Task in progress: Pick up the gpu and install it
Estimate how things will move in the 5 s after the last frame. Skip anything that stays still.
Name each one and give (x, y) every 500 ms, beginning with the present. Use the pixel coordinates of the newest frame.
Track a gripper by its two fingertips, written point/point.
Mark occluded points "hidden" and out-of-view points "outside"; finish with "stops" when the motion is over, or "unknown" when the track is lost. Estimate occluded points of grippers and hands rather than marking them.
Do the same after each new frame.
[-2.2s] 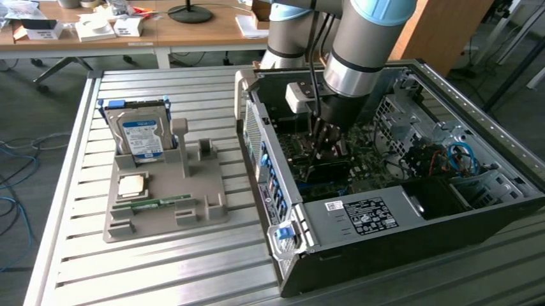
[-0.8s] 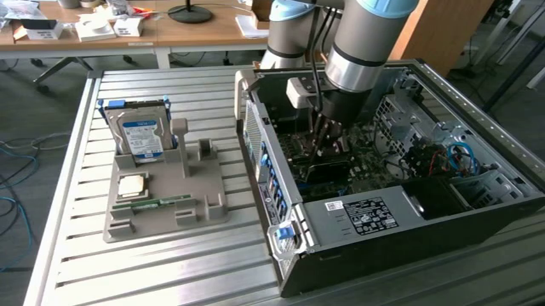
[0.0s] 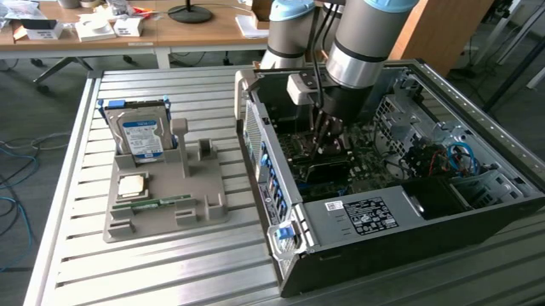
gripper: (316, 153)/(316, 154) (316, 152)/(316, 153) (317, 151)/(317, 151) (317, 150)/(317, 150) (318, 148)/(318, 148) (318, 147)/(318, 147) (319, 145)/(319, 146) (319, 144)/(319, 144) (320, 142)/(320, 142) (320, 140)/(320, 140) (321, 138)/(321, 138)

